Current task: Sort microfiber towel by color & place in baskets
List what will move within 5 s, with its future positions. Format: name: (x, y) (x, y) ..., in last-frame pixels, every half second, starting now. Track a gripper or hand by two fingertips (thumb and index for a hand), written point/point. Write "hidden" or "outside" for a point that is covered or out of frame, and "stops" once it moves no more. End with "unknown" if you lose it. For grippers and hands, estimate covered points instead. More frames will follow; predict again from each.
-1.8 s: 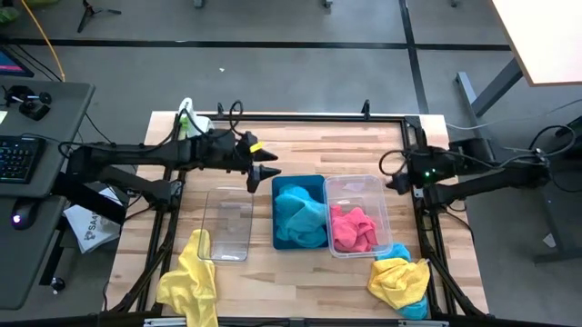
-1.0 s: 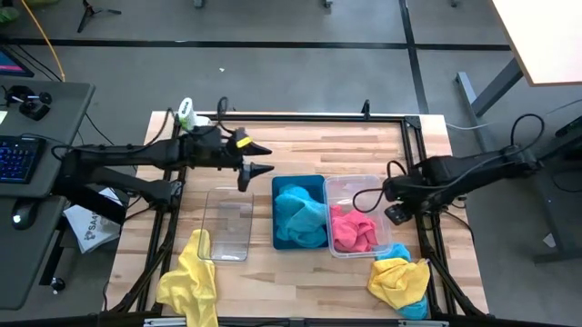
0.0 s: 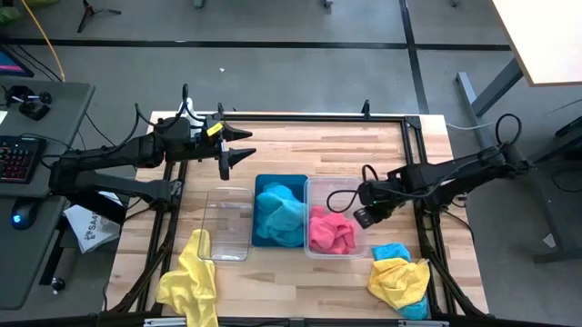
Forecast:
blue towel: (402, 281) (402, 281) (402, 281) (402, 281) (396, 257) (391, 233) (386, 210) (372, 156) (292, 173) (281, 189) (279, 200)
yellow towel: (398, 282) (398, 282) (398, 282) (398, 282) (391, 270) (384, 259) (377, 247) (374, 263) stops
robot's left gripper: (252, 134)/(256, 148) (252, 136)/(256, 150) (252, 137)/(256, 150) (252, 137)/(256, 150) (252, 137)/(256, 150) (251, 133)/(255, 146) (250, 130)/(255, 143) (239, 105)/(244, 121) (214, 92)/(219, 108) stops
robot's right gripper: (368, 222)/(368, 222) (402, 231)/(403, 230) (398, 253)/(411, 248) (399, 255)/(412, 251) (400, 252)/(402, 251) (406, 244)/(406, 244) (398, 201)/(398, 201) (387, 127)/(387, 127) (309, 137)/(309, 137) (283, 158)/(283, 158) (271, 182)/(271, 182)

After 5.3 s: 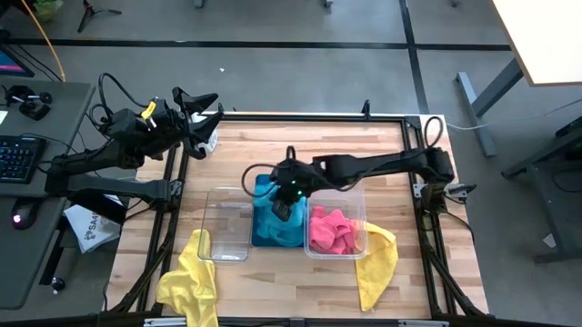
yellow towel: (191, 284) (191, 284) (191, 284) (191, 284) (191, 284) (191, 284) (191, 284) (191, 286) (191, 287) (208, 254) (230, 213)
robot's left gripper: (219, 95)/(223, 110) (220, 96)/(224, 111) (220, 96)/(224, 111) (231, 112)/(235, 127) (260, 160)/(257, 174) (247, 252)/(246, 268) (200, 301)/(209, 315) (192, 291)/(203, 302) (196, 300)/(198, 302) (220, 270)/(220, 270) (229, 199)/(229, 199)
robot's right gripper: (271, 199)/(271, 199) (276, 213)/(276, 213) (274, 214)/(277, 205) (288, 203)/(293, 184) (336, 174)/(349, 155) (358, 203)/(369, 187) (355, 211)/(364, 194) (353, 207)/(363, 191) (353, 207)/(363, 191) stops

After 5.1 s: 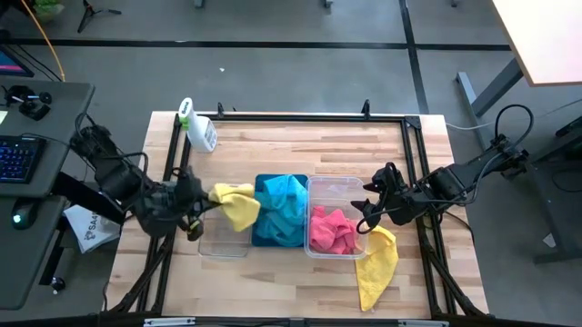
yellow towel: (235, 204) (226, 224) (226, 224) (231, 225) stops
yellow towel: (376, 263) (376, 263) (376, 263) (376, 263) (378, 262) (380, 261) (382, 261) (329, 240) (276, 220) (230, 207) (229, 215)
robot's left gripper: (224, 200)/(224, 200) (218, 220)/(218, 220) (219, 217)/(219, 223) (229, 200)/(230, 215) (240, 196)/(242, 212) (241, 192)/(243, 207) (237, 180)/(240, 196) (219, 140)/(222, 160) stops
robot's right gripper: (352, 202)/(364, 188) (350, 194)/(363, 182) (348, 191)/(361, 180) (366, 211)/(374, 198) (387, 252)/(398, 237) (378, 250)/(386, 234) (393, 243)/(395, 240) (386, 201)/(386, 201) (305, 185)/(305, 185) (235, 202)/(235, 202) (226, 215)/(227, 212)

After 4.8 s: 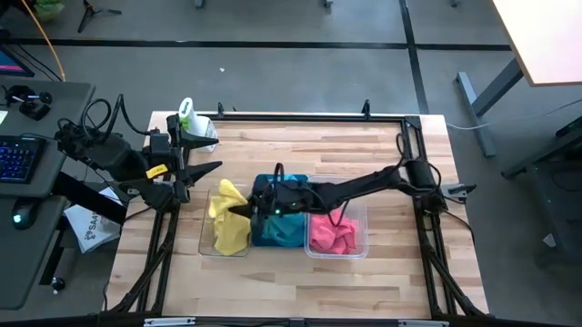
yellow towel: (229, 213) (229, 218) stops
robot's left gripper: (219, 141)/(223, 160) (219, 140)/(223, 160) (220, 147)/(225, 164) (234, 200)/(237, 214) (227, 215)/(227, 216) (236, 217)/(236, 217) (239, 196)/(239, 196) (224, 208)/(224, 208) (229, 227)/(228, 229) (229, 202)/(227, 217) (239, 172)/(240, 182)
robot's right gripper: (230, 209)/(230, 209) (228, 231)/(231, 217) (273, 220)/(272, 200) (336, 199)/(343, 180) (351, 204)/(361, 193) (350, 208)/(360, 197) (348, 210)/(358, 197) (348, 210)/(358, 197) (346, 207)/(357, 196) (345, 206)/(355, 195) (343, 211)/(353, 201)

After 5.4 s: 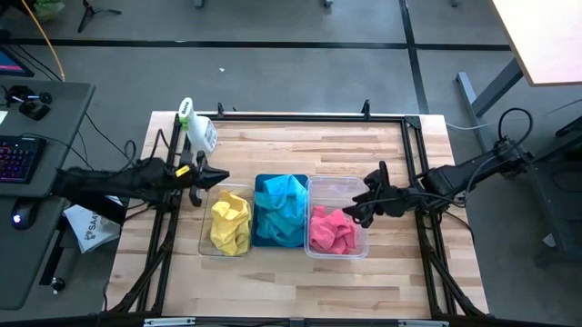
robot's right gripper: (343, 210)/(353, 200) (362, 207)/(367, 200) (373, 193)/(373, 193) (369, 179)/(369, 179) (362, 187)/(362, 187) (359, 193)/(359, 193) (358, 192)/(358, 192) (358, 190)/(358, 190) (367, 185)/(367, 185) stops

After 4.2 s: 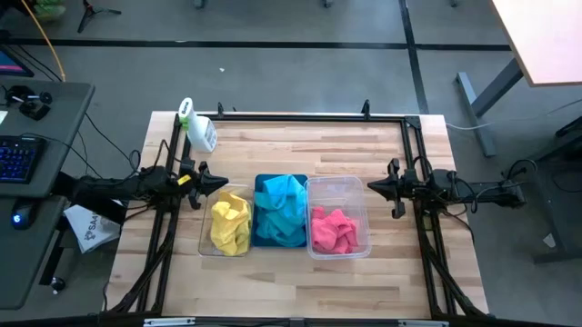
human hand: outside outside outside outside outside outside outside outside (7, 229)/(30, 210) (3, 212)/(30, 200) (1, 211)/(26, 198)

